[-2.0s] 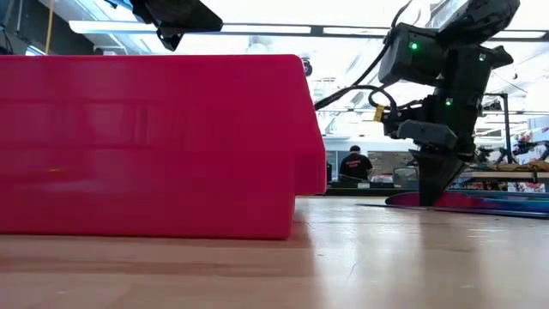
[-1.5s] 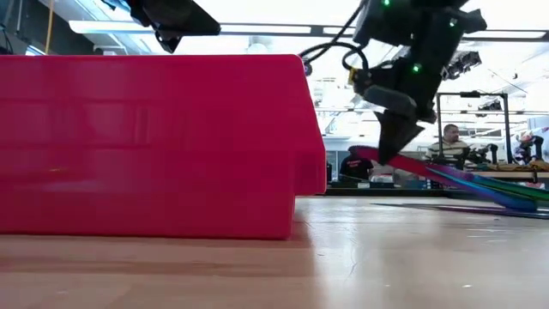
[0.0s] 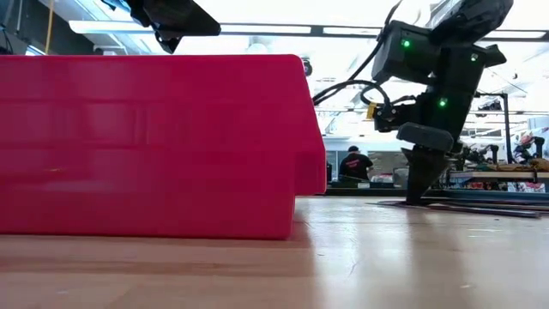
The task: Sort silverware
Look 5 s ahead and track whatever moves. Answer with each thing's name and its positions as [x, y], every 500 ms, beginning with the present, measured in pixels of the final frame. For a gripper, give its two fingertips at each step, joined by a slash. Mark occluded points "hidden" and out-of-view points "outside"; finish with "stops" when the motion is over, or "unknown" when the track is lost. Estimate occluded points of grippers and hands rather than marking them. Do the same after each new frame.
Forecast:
iridescent knife: [470, 205] [458, 192] [469, 198] [480, 206] [480, 206] [480, 206] [484, 207] [488, 168] [374, 41] [215, 31] hidden
robot's left gripper: [222, 35]/[222, 35] [221, 36]/[221, 36] [221, 37]/[221, 37] [221, 37]/[221, 37] [221, 37]/[221, 37] [221, 38]/[221, 38] [220, 38]/[220, 38] [219, 40]/[219, 40] [200, 18]/[200, 18] outside outside
robot's right gripper: [417, 208]/[417, 208] [387, 163]/[387, 163] [398, 198]/[398, 198] [415, 197]/[416, 197] [466, 197]/[468, 194] [528, 213]/[519, 206] [526, 217]/[526, 216] [480, 170]/[480, 170] [330, 2]/[330, 4] outside [163, 108]/[165, 111]

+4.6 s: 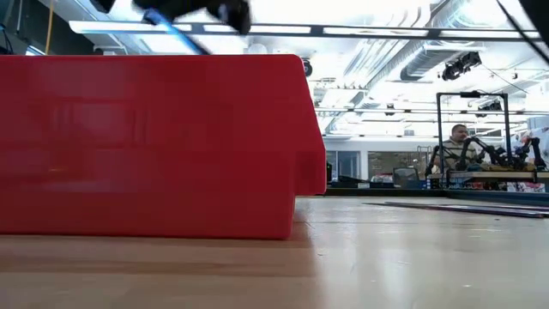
red plastic bin: [160, 146] [164, 146] [173, 149] stops
iridescent knife: [459, 210] [459, 210] [459, 210] [459, 210] [459, 210] [459, 210] [452, 211] [440, 211] [430, 211] stops
robot's right gripper: [146, 9]/[148, 13] [169, 120]/[171, 122] [164, 129]/[170, 135] outside [419, 12]/[412, 21] [466, 142]/[469, 143] [481, 203]/[486, 201] [474, 221]/[479, 218] [475, 203]/[475, 203] [429, 178]/[429, 178] [421, 193]/[418, 193]

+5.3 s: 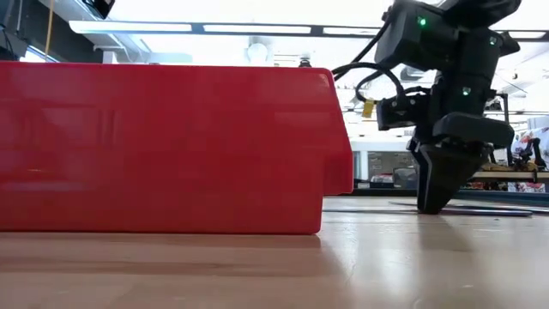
robot's left gripper: outside outside outside outside [415, 46]/[415, 46] [487, 111]/[487, 111] [444, 176]/[444, 176] [430, 212]/[430, 212] [412, 222]/[412, 222] [409, 221]/[409, 221] [428, 224]/[428, 224]
robot's right gripper: [431, 221]/[425, 217] [427, 227]/[427, 226] [412, 160]/[413, 160] [456, 162]/[458, 163] [456, 147]/[459, 148] [435, 133]/[436, 141] [413, 147]/[416, 157] [418, 194]/[421, 203] [420, 199]/[421, 208] [443, 200]/[440, 211] [459, 207]/[453, 220]

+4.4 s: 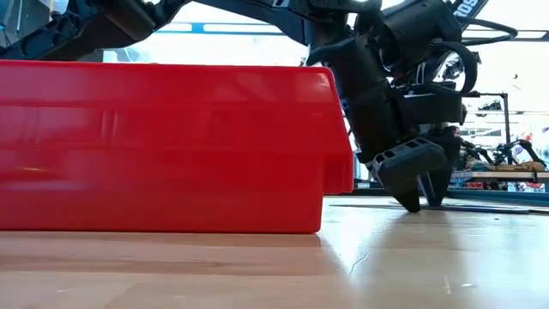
iridescent knife: [431, 209] [431, 209] [431, 209] [431, 209] [431, 209] [452, 210] [454, 210] [455, 210] [455, 209] [457, 209] [460, 209]
robot's left gripper: [407, 223]/[407, 223] [427, 223]/[427, 223] [434, 223]/[434, 223] [433, 220]/[433, 220] [423, 220]/[423, 220] [436, 218]/[436, 218] [437, 215]/[437, 215] [440, 235]/[440, 235] [444, 233]/[444, 233] [446, 228]/[446, 228] [452, 220]/[452, 220]
robot's right gripper: [443, 200]/[440, 210] [457, 206]/[451, 219] [463, 205]/[454, 219] [459, 196]/[450, 211] [473, 200]/[462, 211] [484, 203]/[475, 221] [465, 202]/[466, 219] [441, 203]/[449, 218] [440, 203]/[447, 218] [442, 198]/[448, 215] [447, 189]/[451, 208]

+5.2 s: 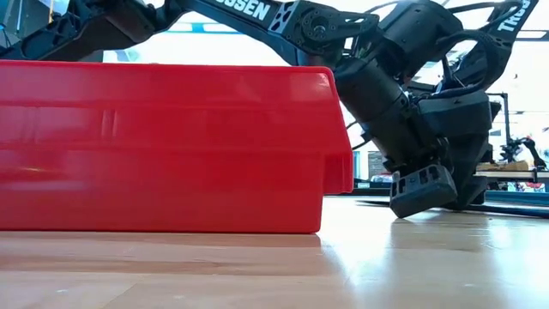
robot's left gripper: [453, 213]/[453, 213] [454, 188]/[454, 188] [425, 193]/[425, 193] [408, 212]/[408, 212] [411, 219]/[411, 219] [396, 214]/[396, 214] [419, 221]/[419, 221] [423, 210]/[423, 210] [425, 201]/[425, 201] [394, 212]/[394, 212] [356, 161]/[356, 161]
robot's right gripper: [449, 184]/[452, 205] [463, 191]/[465, 211] [467, 202]/[469, 221] [422, 201]/[429, 217] [419, 201]/[427, 218] [414, 208]/[421, 218] [409, 205]/[415, 216] [425, 204]/[429, 216] [429, 215]/[430, 218] [416, 213]/[416, 213] [419, 208]/[419, 208]

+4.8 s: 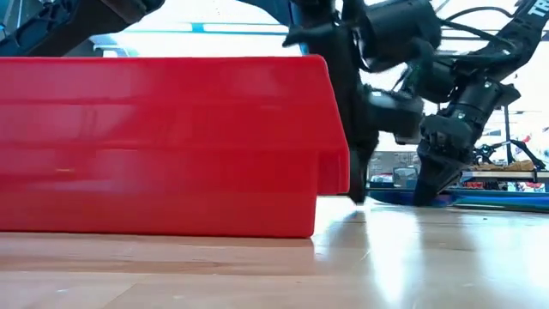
iridescent knife: [461, 199] [461, 198] [393, 140] [324, 82] [269, 36] hidden hidden hidden hidden hidden hidden
robot's left gripper: [364, 199]/[364, 199] [351, 89]/[351, 89] outside outside outside outside outside outside outside outside [456, 106]/[456, 106]
robot's right gripper: [422, 211]/[422, 211] [407, 201]/[407, 201] [356, 98]/[356, 98] outside outside [147, 77]/[147, 77] [124, 107]/[125, 109] [126, 53]/[131, 65] [327, 16]/[315, 32] [419, 50]/[419, 58] [429, 124]/[432, 130]

